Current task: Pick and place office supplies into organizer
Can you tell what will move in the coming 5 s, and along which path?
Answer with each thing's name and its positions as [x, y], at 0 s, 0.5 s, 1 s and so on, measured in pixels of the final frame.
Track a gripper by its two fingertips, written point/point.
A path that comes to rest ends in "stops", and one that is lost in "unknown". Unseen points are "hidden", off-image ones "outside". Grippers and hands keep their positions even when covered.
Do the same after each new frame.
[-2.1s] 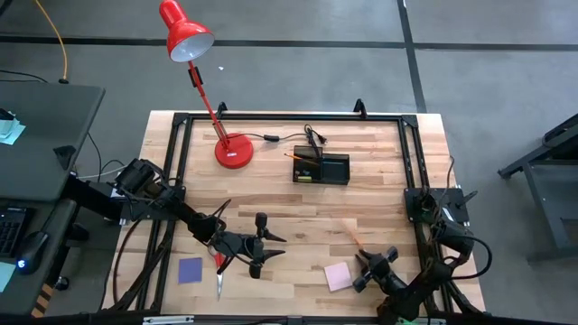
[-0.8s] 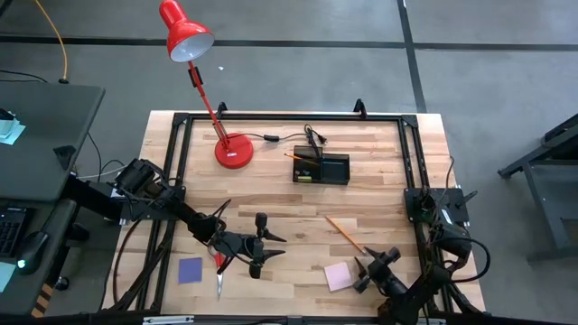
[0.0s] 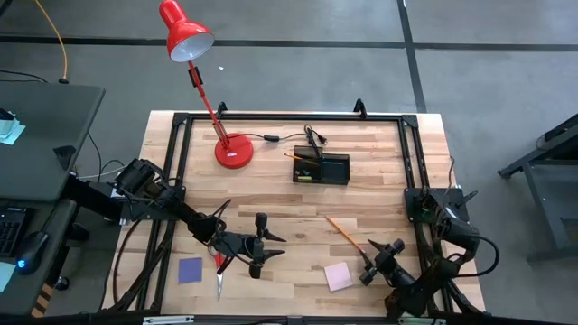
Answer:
orange pencil: [345, 235] [345, 235] [348, 233] [346, 239] [349, 258] [338, 261] [327, 258] [316, 254] [307, 255] stops
robot's left gripper: [286, 242]/[285, 251] [286, 242]/[285, 251] [286, 242]/[285, 251] [286, 242]/[285, 251] [290, 252]/[287, 261] [301, 238]/[297, 247] [301, 238]/[298, 246] [301, 239]/[298, 248] [298, 241]/[294, 249] [295, 245]/[295, 246] [294, 236]/[294, 236]
robot's right gripper: [359, 249]/[367, 240] [358, 251]/[366, 243] [361, 249]/[363, 246] [360, 254]/[360, 254] [361, 269]/[361, 269] [357, 277]/[357, 277] [347, 271]/[347, 271] [336, 267]/[336, 267] [326, 269]/[326, 269] [326, 268]/[326, 268] [333, 277]/[338, 266]

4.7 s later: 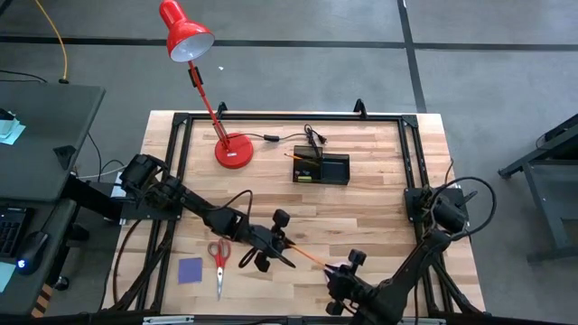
robot's right gripper: [325, 269]/[326, 266] [339, 284]/[345, 271] [332, 261]/[339, 249] [321, 256]/[329, 245] [318, 253]/[326, 242] [319, 253]/[327, 242] [312, 247]/[321, 237] [310, 259]/[318, 248] [324, 277]/[330, 268] [322, 279]/[327, 270] [328, 260]/[334, 254]

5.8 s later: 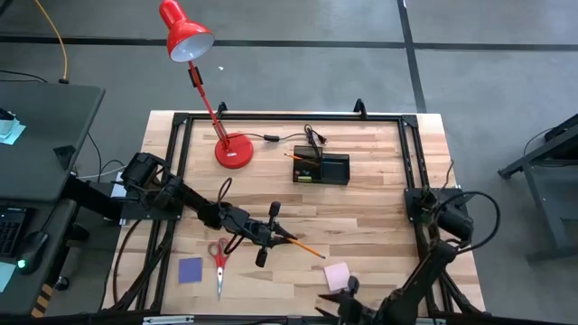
orange pencil: [301, 245] [301, 245] [301, 246] [301, 246] [305, 247] [316, 246] [322, 231] [318, 201] [314, 172] [309, 154] [304, 152]
robot's left gripper: [297, 241]/[297, 241] [297, 241]/[297, 241] [297, 242]/[297, 242] [297, 242]/[297, 242] [297, 242]/[297, 242] [296, 233]/[294, 242] [290, 244]/[286, 255] stops
robot's right gripper: [314, 306]/[318, 296] [316, 279]/[322, 270] [308, 256]/[316, 246] [310, 253]/[319, 242] [311, 251]/[312, 249] [320, 249]/[320, 248] [319, 223]/[319, 223] [323, 169]/[323, 169] [305, 139]/[305, 139] stops

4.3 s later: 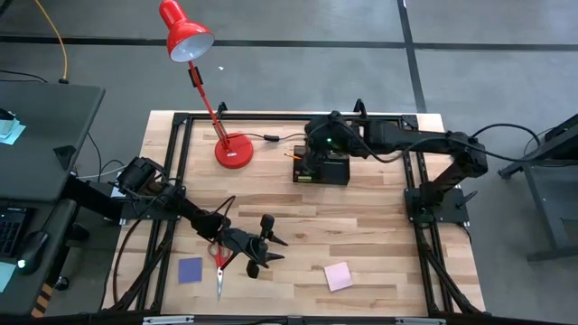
robot's left gripper: [288, 246]/[284, 257] [287, 246]/[284, 257] [287, 246]/[284, 257] [286, 246]/[283, 257] [286, 246]/[283, 256] [283, 263]/[278, 274] [281, 266]/[277, 277] [282, 261]/[278, 272] [283, 252]/[281, 263] [281, 250]/[283, 261] [245, 248]/[250, 256]
robot's right gripper: [305, 138]/[305, 138] [302, 138]/[302, 138] [299, 142]/[299, 142] [300, 147]/[306, 138] [298, 171]/[304, 158] [292, 269]/[290, 253] [323, 276]/[321, 260] [330, 261]/[332, 246] [332, 261]/[335, 247] [330, 261]/[331, 246] [340, 272]/[339, 258]

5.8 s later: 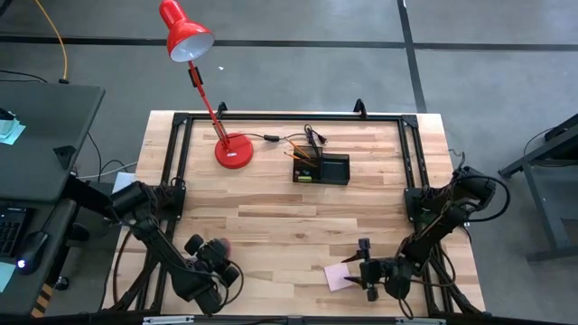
red-handled scissors: [219, 265] [227, 263] [235, 262] [241, 260] stops
robot's left gripper: [221, 247]/[227, 253] [227, 248]/[233, 254] [248, 246]/[252, 254] [252, 245]/[254, 253] [253, 245]/[256, 254] [249, 246]/[253, 255] [248, 244]/[253, 252] [248, 245]/[253, 252] [249, 245]/[253, 252] [251, 245]/[255, 253] [256, 249]/[260, 257]

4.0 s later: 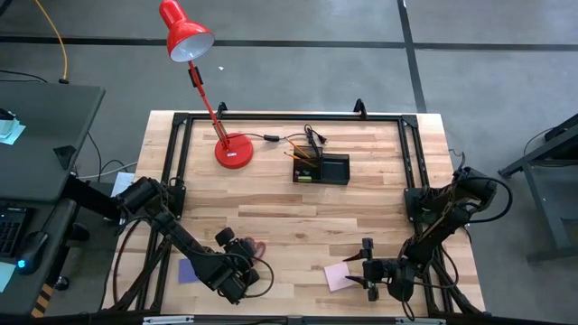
red-handled scissors: [243, 260] [245, 261] [246, 261] [246, 261] [248, 259] [252, 259] [268, 266] [277, 273] [275, 280] [284, 285] [299, 286]
robot's left gripper: [249, 245]/[253, 252] [251, 245]/[255, 253] [256, 249]/[260, 257] [259, 243]/[263, 251] [263, 246]/[265, 252] [267, 249]/[267, 250] [290, 253]/[290, 253] [305, 286]/[305, 286] [299, 290]/[299, 290] [297, 295]/[297, 296] [288, 287]/[288, 287]
robot's right gripper: [344, 277]/[343, 262] [344, 277]/[343, 262] [344, 277]/[343, 262] [344, 275]/[343, 261] [344, 275]/[343, 260] [343, 274]/[343, 260] [342, 271]/[342, 257] [335, 279]/[333, 265] [336, 284]/[333, 269] [334, 279]/[332, 264] [338, 272]/[338, 256]

